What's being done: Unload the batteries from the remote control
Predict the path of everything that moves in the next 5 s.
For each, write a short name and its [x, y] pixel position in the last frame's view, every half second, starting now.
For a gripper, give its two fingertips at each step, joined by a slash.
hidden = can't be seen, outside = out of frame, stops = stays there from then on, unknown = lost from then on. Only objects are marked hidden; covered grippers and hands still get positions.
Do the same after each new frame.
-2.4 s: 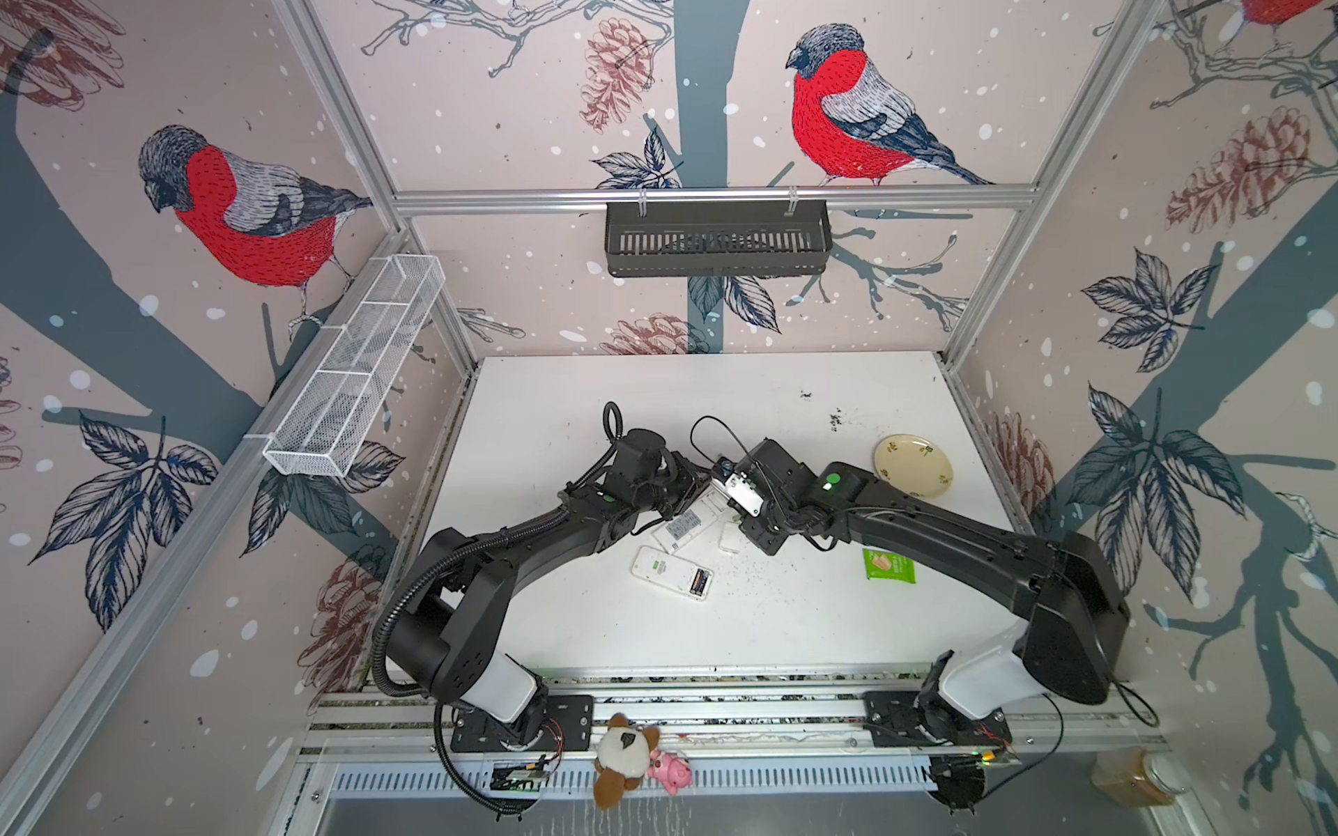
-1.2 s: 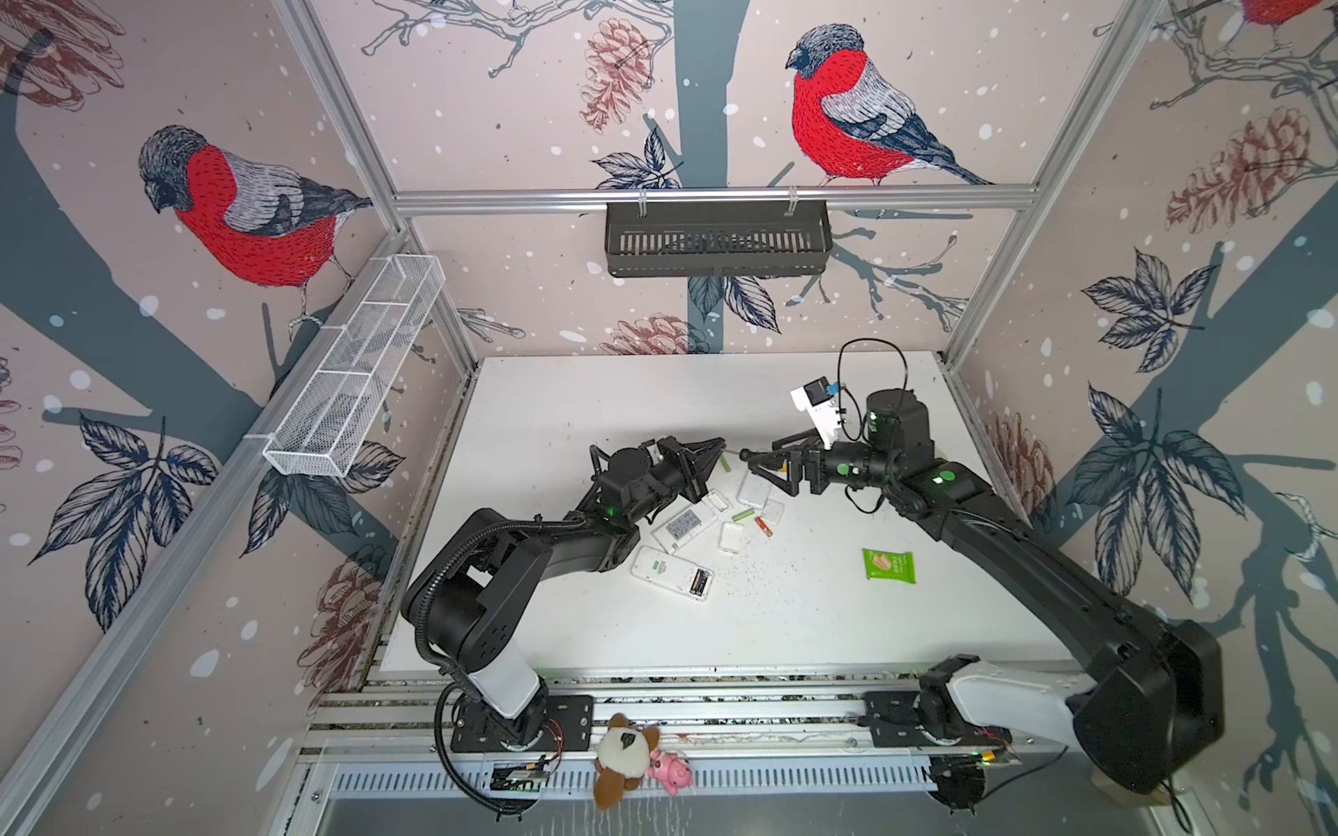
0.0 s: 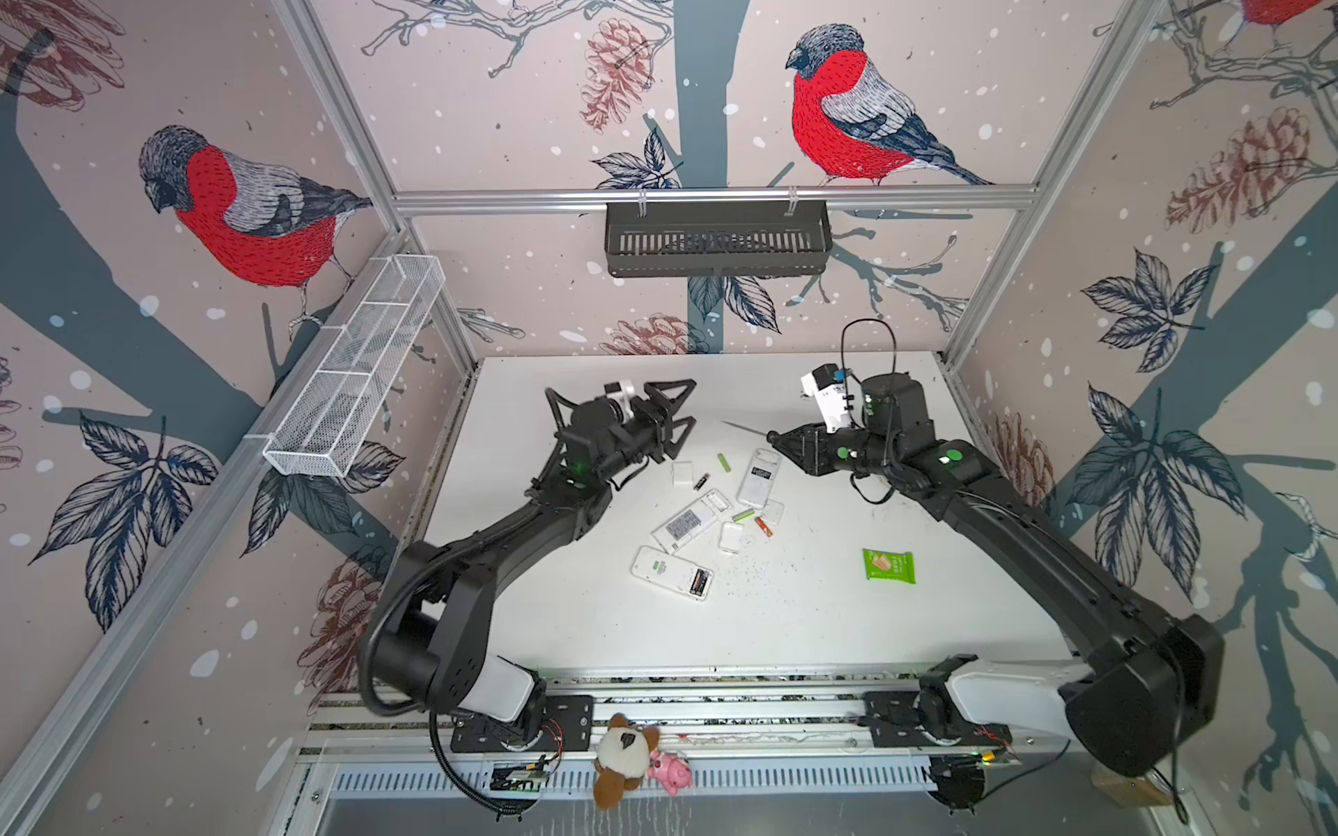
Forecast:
white remote control with open battery bay: [671, 571] [671, 571] hidden [665, 585] [667, 584] [671, 581] hidden hidden [669, 573] [683, 569] [710, 562]
black and orange screwdriver: [763, 435] [799, 468] [797, 468] [798, 473] [796, 474] [793, 472] [777, 466] [757, 475] [737, 514] [738, 530] [759, 534]
black and red battery: [696, 579] [696, 579] hidden hidden hidden hidden hidden [679, 552] [684, 548] [696, 548] hidden
black battery: [702, 583] [702, 583] hidden hidden hidden hidden hidden [684, 548] [686, 543] [700, 543] hidden
robot's left gripper: [694, 416]/[694, 383] [655, 441]/[698, 459] [674, 556]/[684, 609] [688, 539]/[698, 590] [680, 510]/[702, 554] [652, 538]/[701, 560] [626, 588]/[675, 601] [632, 596]/[669, 607] [645, 593]/[673, 603] [660, 589]/[687, 603] [683, 580]/[706, 599]
robot's right gripper: [772, 444]/[779, 443] [807, 473]/[814, 473] [804, 473]/[812, 473] [807, 479]/[814, 479] [807, 481]/[814, 481] [801, 478]/[808, 478] [783, 466]/[790, 466] [772, 472]/[779, 472] [731, 527]/[737, 524] [734, 531]/[741, 525] [759, 536]/[765, 530]

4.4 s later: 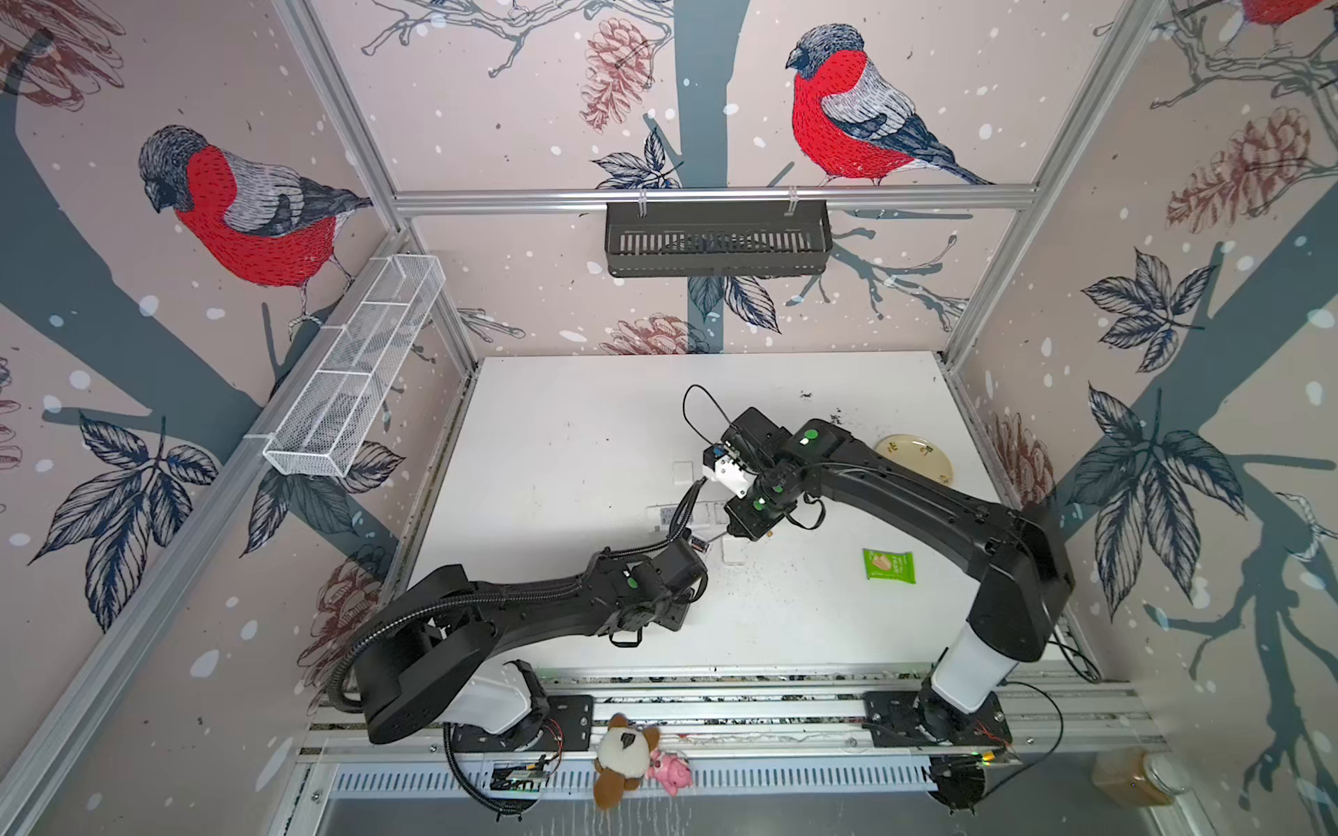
white remote control with open battery bay: [677, 571] [704, 563] [720, 560] [725, 558] [729, 558] [717, 558] [714, 559] [713, 560] [713, 560] [713, 560] [702, 552]
black and orange screwdriver: [734, 529] [755, 533] [772, 541] [778, 542] [783, 530] [779, 518] [773, 529] [769, 540] [768, 541] [767, 548] [763, 570]
white battery cover: [732, 550] hidden [767, 566] [769, 566] [773, 566] [773, 566] [773, 566] [773, 566] [773, 566] [773, 566] hidden
black and red battery: [696, 548] hidden [748, 548] [752, 548] [754, 549] [744, 548] [741, 548] [740, 548] [740, 549] [740, 550] [728, 540]
black battery: [700, 543] hidden [753, 545] [756, 545] [759, 547] [748, 544] [745, 545] [744, 546] [744, 547] [744, 548] [732, 538]
robot's left gripper: [657, 590]/[684, 602] [678, 582]/[702, 600] [692, 578]/[713, 600] [698, 576]/[719, 599] [701, 574]/[722, 597] [686, 557]/[702, 582] [687, 555]/[699, 581] [686, 557]/[698, 584] stops
robot's right gripper: [729, 531]/[736, 526] [755, 534]/[761, 529] [763, 546]/[769, 540] [769, 549]/[775, 542] [776, 535]/[782, 529] [783, 514]/[790, 508] [763, 544]/[770, 538] [761, 550]/[769, 544] [762, 553]/[770, 547] [760, 559]/[767, 553] [764, 588]/[772, 582]

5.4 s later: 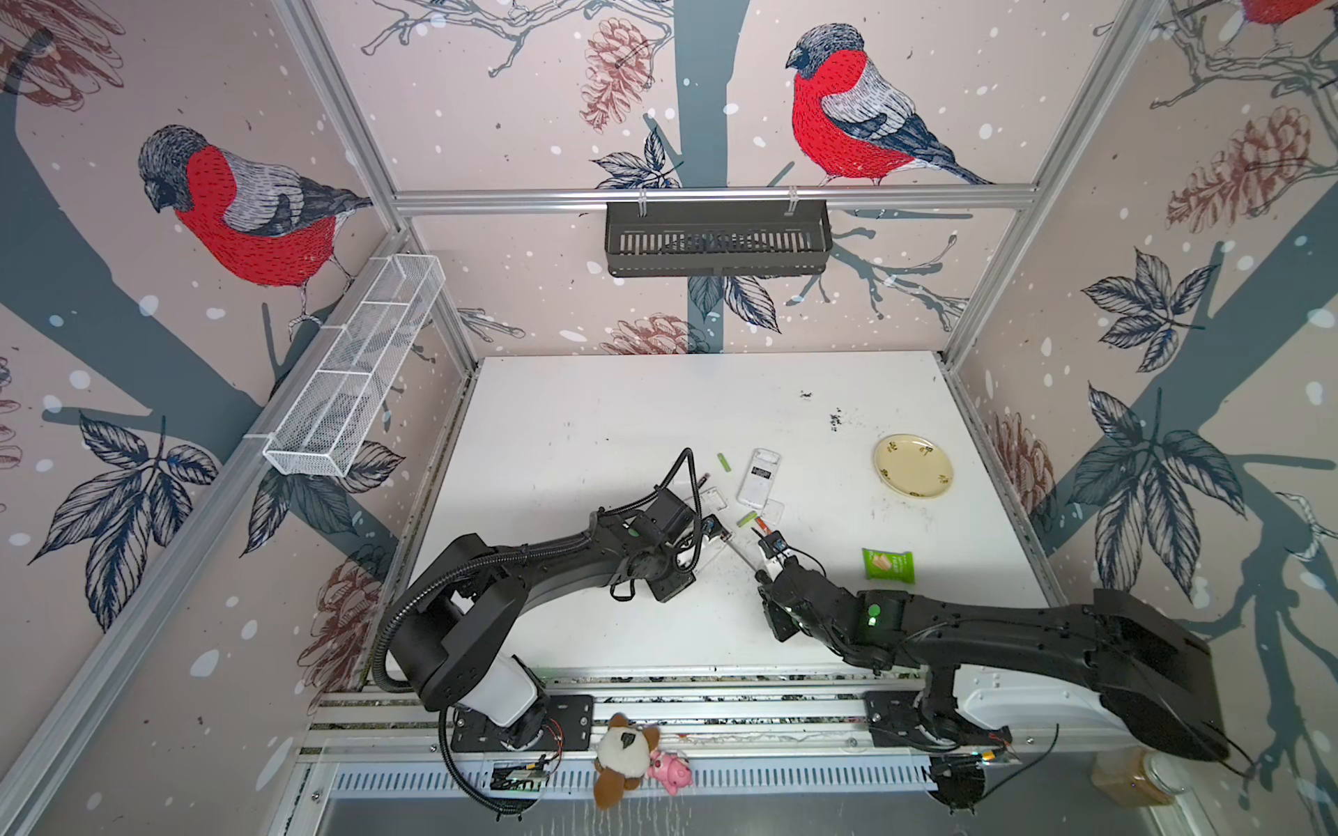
white remote control with open battery bay: [692, 543] [695, 541] [700, 540] [712, 551] hidden [713, 564] [713, 564] [715, 564] [716, 563] [719, 560] [717, 552]
black and orange screwdriver: [755, 568] [767, 553] [778, 537] [784, 515] [788, 506] [785, 510] [771, 548] [771, 552] [773, 549] [776, 543] [777, 538]
black and red battery: [713, 529] [712, 522] [711, 517] hidden hidden hidden [738, 556] [740, 556] [741, 556] hidden hidden
robot's left gripper: [674, 560]/[688, 585] [689, 580]/[694, 592] [688, 550]/[704, 574] [691, 539]/[735, 559] [691, 569]/[734, 581] [700, 570]/[723, 578] [689, 577]/[710, 596] [691, 574]/[710, 595] [692, 572]/[711, 593] [689, 562]/[707, 583] [681, 547]/[700, 568]
robot's right gripper: [755, 589]/[763, 584] [754, 577]/[761, 572] [779, 555]/[787, 553] [781, 531]/[788, 529] [789, 520]/[796, 518] [789, 517]/[797, 515] [769, 557]/[776, 554] [764, 560]/[771, 558] [766, 561]/[773, 558] [771, 556]/[779, 553] [781, 552]/[789, 549]

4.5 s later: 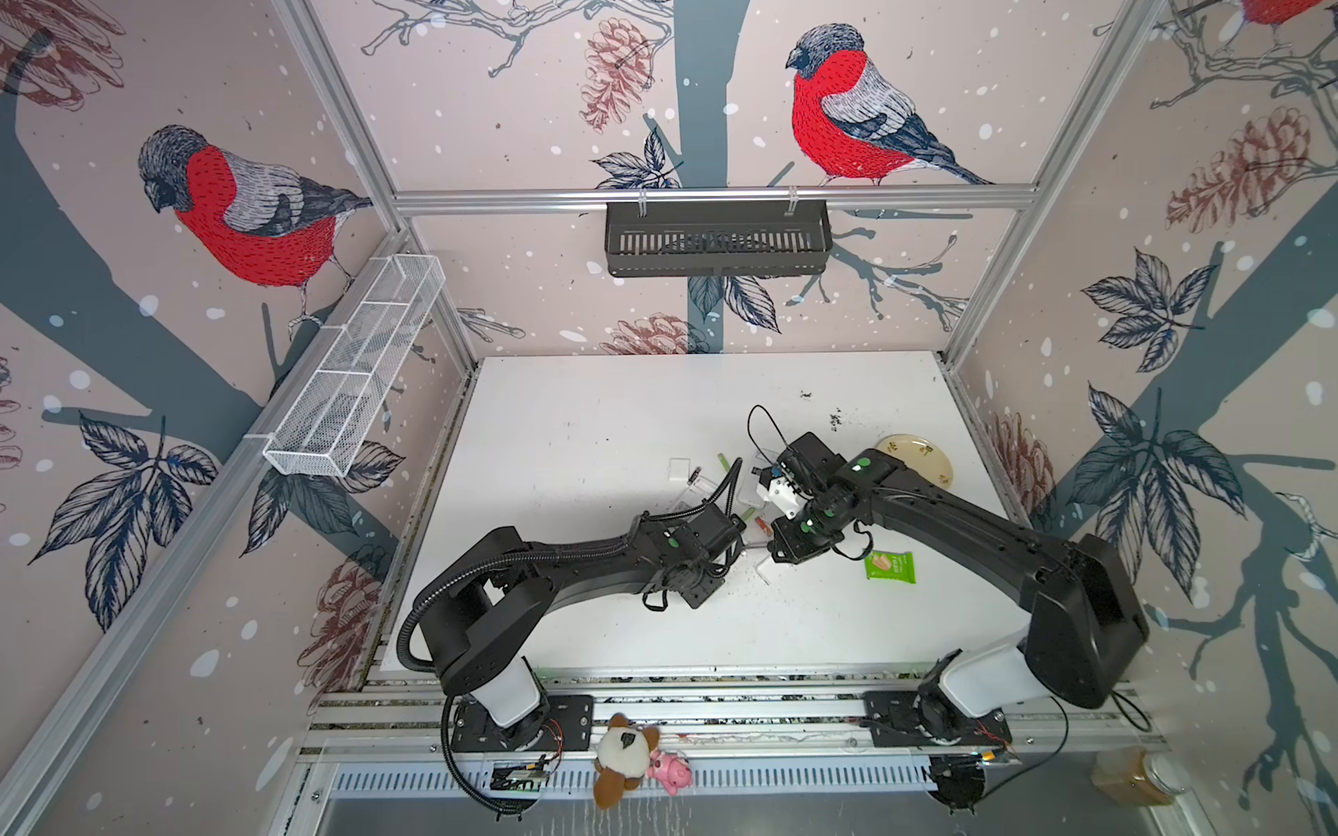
black and orange screwdriver: [776, 543] [777, 538] [777, 532] [771, 526] [764, 523] [761, 521] [755, 522] hidden hidden hidden [797, 512]
white battery cover: [773, 566] [773, 566] [773, 566] [773, 566] [773, 566] [773, 566] [773, 566] [773, 566] hidden [790, 591] [790, 591]
robot's right gripper: [771, 556]/[779, 553] [781, 552]/[789, 549] [768, 538]/[776, 536] [770, 536]/[778, 533] [765, 536]/[772, 531] [764, 538]/[771, 533] [761, 538]/[768, 533] [755, 552]/[763, 547] [744, 554]/[753, 551] [756, 568]/[765, 565] [772, 532]/[781, 531]

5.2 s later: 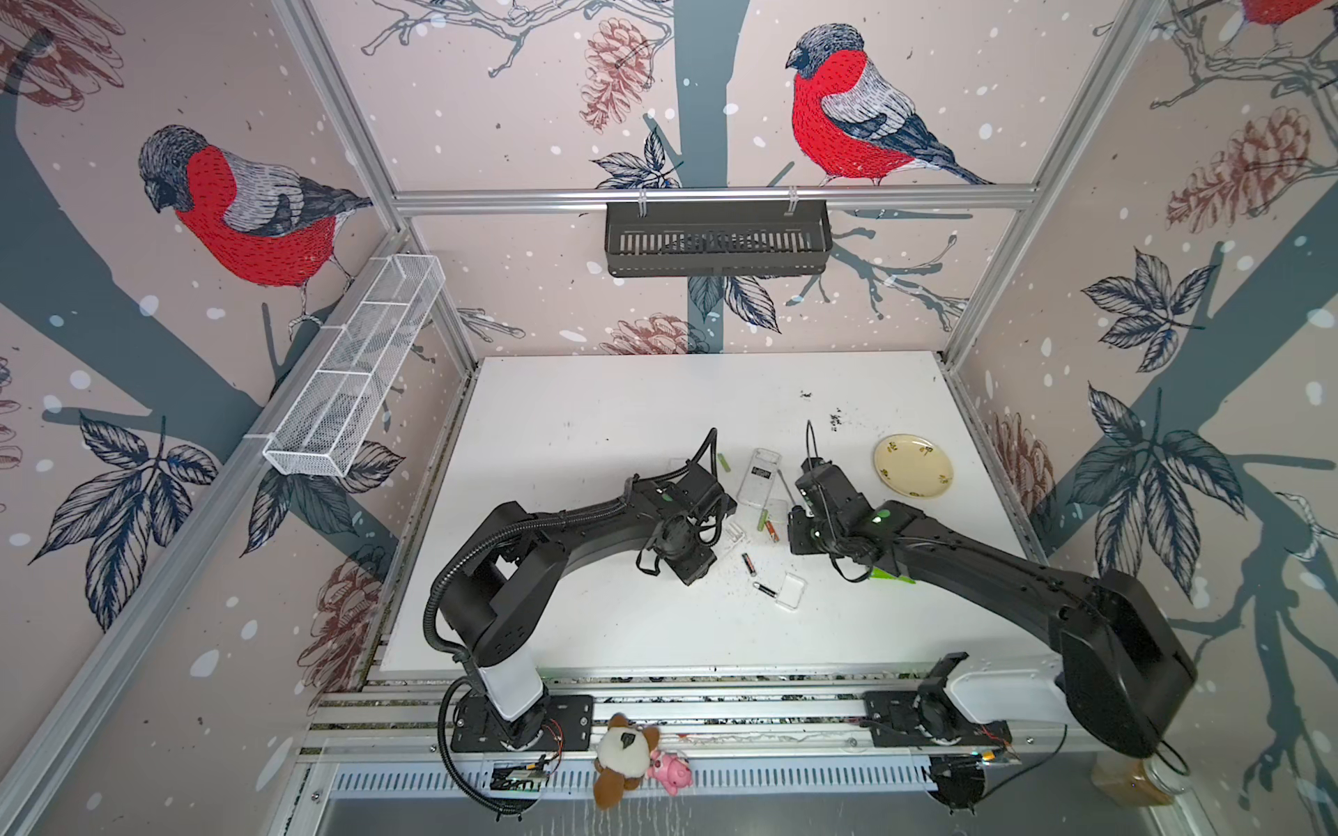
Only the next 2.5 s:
robot's left gripper: [686, 552]/[704, 573] [690, 542]/[709, 561] [692, 531]/[717, 556] [688, 472]/[731, 503] [512, 438]/[565, 428] [493, 479]/[545, 468]
robot's right gripper: [787, 527]/[796, 526] [807, 542]/[818, 545] [809, 524]/[834, 532] [844, 468]/[885, 482] [927, 457]/[973, 478] [928, 464]/[980, 481]

